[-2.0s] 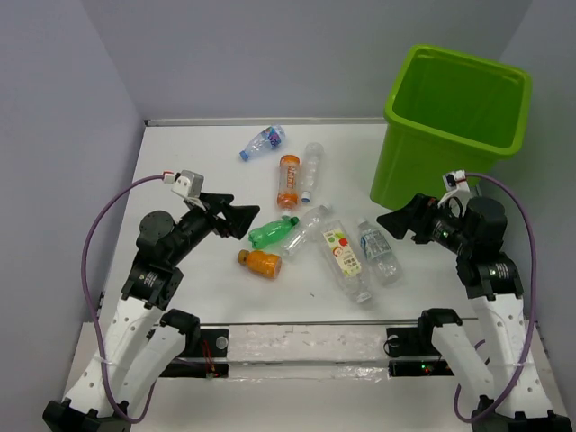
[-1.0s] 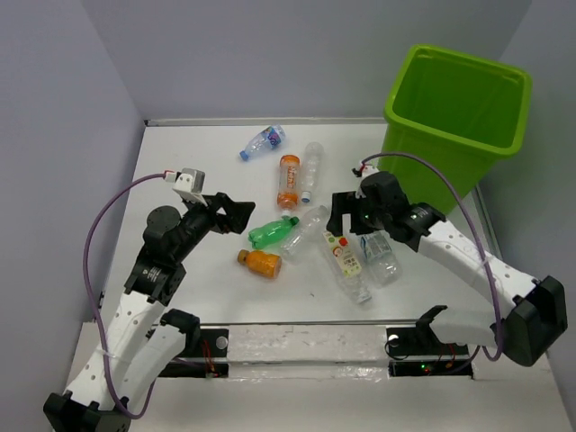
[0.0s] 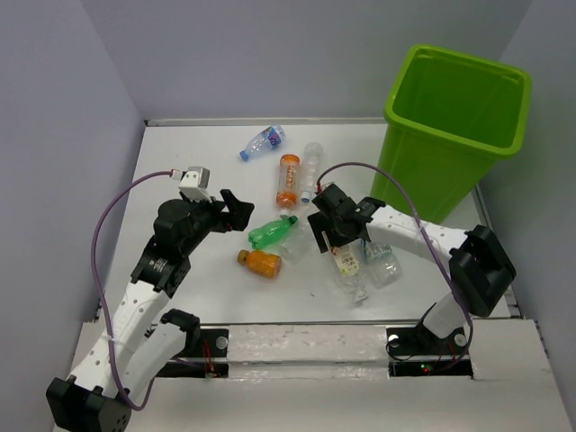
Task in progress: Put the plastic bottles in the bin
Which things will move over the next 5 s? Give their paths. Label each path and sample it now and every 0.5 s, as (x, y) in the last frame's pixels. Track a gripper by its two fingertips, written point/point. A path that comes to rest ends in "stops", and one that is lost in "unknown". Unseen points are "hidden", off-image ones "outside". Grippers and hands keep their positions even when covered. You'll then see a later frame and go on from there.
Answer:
large clear bottle with fruit label: (344, 260) (375, 130) hidden hidden hidden hidden hidden hidden hidden hidden hidden
clear bottle with white cap: (299, 233) (306, 232) (318, 232) (319, 232) (319, 232) (320, 232) (324, 226) (335, 198) (422, 82) (443, 112) hidden
short orange bottle: (261, 263) (261, 263) (261, 263) (261, 263) (261, 263) (261, 263) (261, 263) (260, 266) (261, 271) (261, 265) (271, 207)
robot's left gripper: (224, 202)/(252, 204) (224, 204)/(252, 205) (224, 212)/(250, 210) (230, 262)/(251, 249) (233, 272)/(255, 255) (244, 270)/(266, 254) (246, 267)/(262, 256) (242, 269)/(263, 257) (246, 271)/(264, 262) (245, 265)/(262, 257) (253, 206)/(273, 199)
robot's right gripper: (325, 244)/(349, 235) (336, 135)/(371, 127) (467, 30)/(507, 41) (427, 74)/(470, 79) (308, 223)/(336, 211) (307, 231)/(335, 223) (312, 238)/(332, 233) (324, 208)/(342, 205) (391, 81)/(418, 81) (432, 81)/(473, 87) (416, 132)/(449, 134)

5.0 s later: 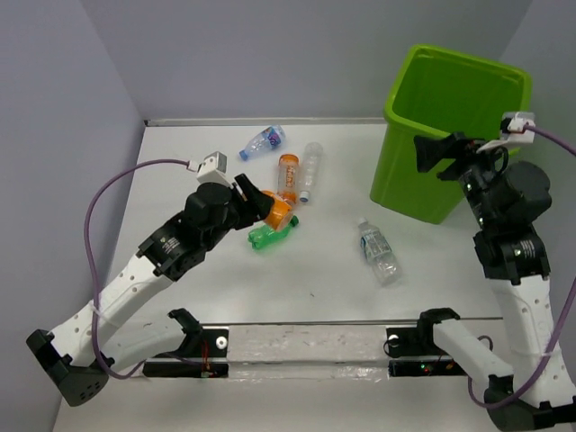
short orange bottle: (271, 207) (316, 129) (351, 79) (372, 70) (407, 77) (430, 88) hidden hidden hidden hidden hidden
clear water bottle with dark label: (379, 252) (379, 252) (379, 252) (379, 252) (379, 252) (379, 252) (379, 252) (379, 252) (379, 252) (371, 236) (359, 210)
robot's left gripper: (253, 206)/(273, 199) (294, 125)/(317, 120) (328, 75)/(353, 70) (347, 64)/(372, 60) (389, 67)/(413, 65) (415, 83)/(438, 87) (409, 76)/(443, 85) (365, 59)/(405, 70) (261, 174)/(296, 179) (241, 217)/(272, 221) (244, 219)/(274, 225)
robot's right gripper: (416, 132)/(448, 135) (384, 206)/(403, 205) (378, 220)/(396, 219) (376, 223)/(395, 222) (376, 223)/(394, 223) (374, 227)/(392, 227) (372, 228)/(393, 230) (359, 239)/(385, 242) (365, 236)/(395, 240) (358, 239)/(388, 240) (358, 229)/(374, 228)

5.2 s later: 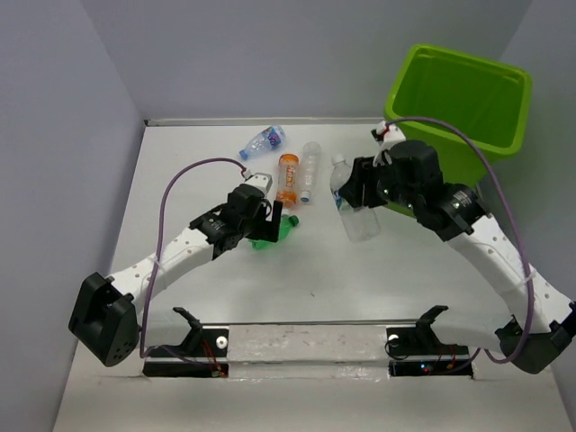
clear water bottle with dark label: (354, 200) (428, 77) (461, 117) hidden hidden hidden hidden hidden hidden hidden hidden
green bottle: (272, 233) (272, 233) (272, 233) (271, 233) (295, 241) (330, 232) (367, 218) (375, 200) (412, 122) (446, 101) hidden
robot's left gripper: (247, 223)/(276, 229) (253, 216)/(282, 224) (252, 217)/(280, 227) (260, 229)/(279, 237) (279, 245)/(298, 255) (329, 214)/(345, 226) (357, 214)/(371, 228) (355, 208)/(374, 225) (276, 172)/(305, 172) (265, 192)/(292, 191) (264, 186)/(290, 184)
robot's right gripper: (343, 190)/(360, 187) (450, 38)/(475, 42) (452, 70)/(491, 81) (430, 114)/(464, 120) (417, 163)/(446, 165) (379, 197)/(395, 198) (368, 201)/(379, 200) (377, 186)/(383, 185) (436, 63)/(450, 64) (449, 64)/(487, 75) (431, 72)/(469, 75)

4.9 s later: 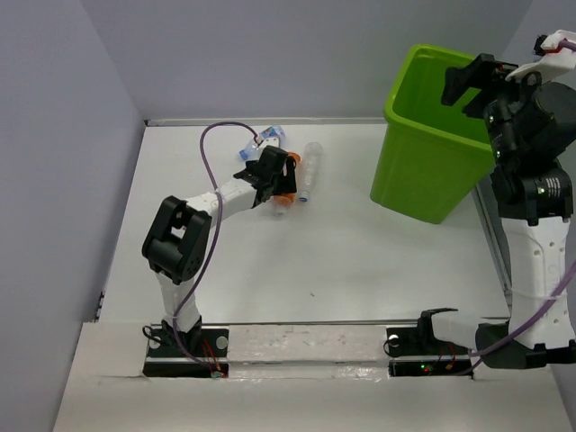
tall bottle with orange label: (287, 182) (285, 182) (274, 190) (263, 206) (249, 202) (228, 184) (231, 185) (250, 186) (284, 179) (316, 164) (344, 133)
slim clear bottle with blue-white cap: (310, 170) (309, 170) (307, 170) (305, 170) (306, 172) (305, 175) (411, 76) (445, 85) hidden hidden hidden
robot's left gripper: (264, 187)/(290, 185) (266, 184)/(290, 182) (264, 190)/(284, 187) (252, 216)/(271, 209) (245, 211)/(264, 205) (216, 191)/(241, 189) (217, 196)/(241, 196) (235, 195)/(257, 200) (269, 182)/(286, 191) (307, 179)/(321, 192) (312, 177)/(332, 194)
robot's right gripper: (450, 66)/(490, 73) (318, 115)/(350, 106) (293, 143)/(324, 136) (297, 144)/(325, 144) (299, 163)/(323, 163) (306, 168)/(319, 167) (391, 47)/(411, 49) (435, 78)/(472, 88) (364, 122)/(389, 116) (315, 175)/(325, 164) (321, 155)/(330, 149)

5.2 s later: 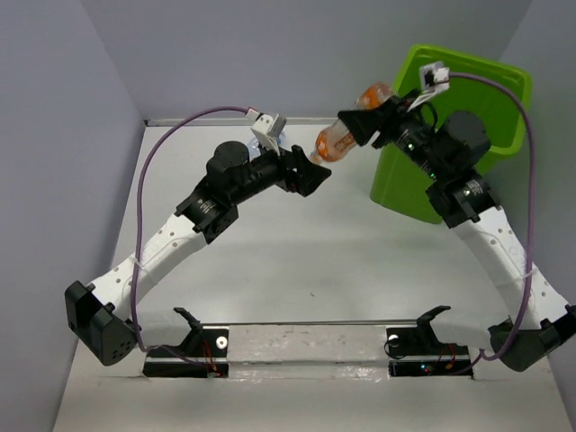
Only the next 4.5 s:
tall bottle with orange label: (354, 123) (436, 87) (434, 131) (431, 130) (431, 130) hidden hidden hidden (431, 130) hidden
small bottle with blue cap and label: (264, 142) (264, 142) (264, 142) (264, 142) (271, 139) (306, 152) (346, 166) hidden hidden (416, 113)
robot's left gripper: (304, 158)/(329, 171) (251, 118)/(281, 118) (236, 119)/(262, 124) (251, 145)/(272, 151) (259, 156)/(272, 158) (327, 158)/(336, 168) (337, 181)/(346, 193) (297, 170)/(319, 187) (242, 182)/(275, 192) (235, 178)/(268, 188)
robot's right gripper: (343, 109)/(358, 105) (473, 27)/(507, 37) (440, 60)/(480, 68) (411, 83)/(443, 84) (375, 119)/(400, 116) (327, 161)/(347, 157) (334, 160)/(343, 158) (406, 76)/(428, 77) (445, 63)/(488, 71) (403, 139)/(429, 122)

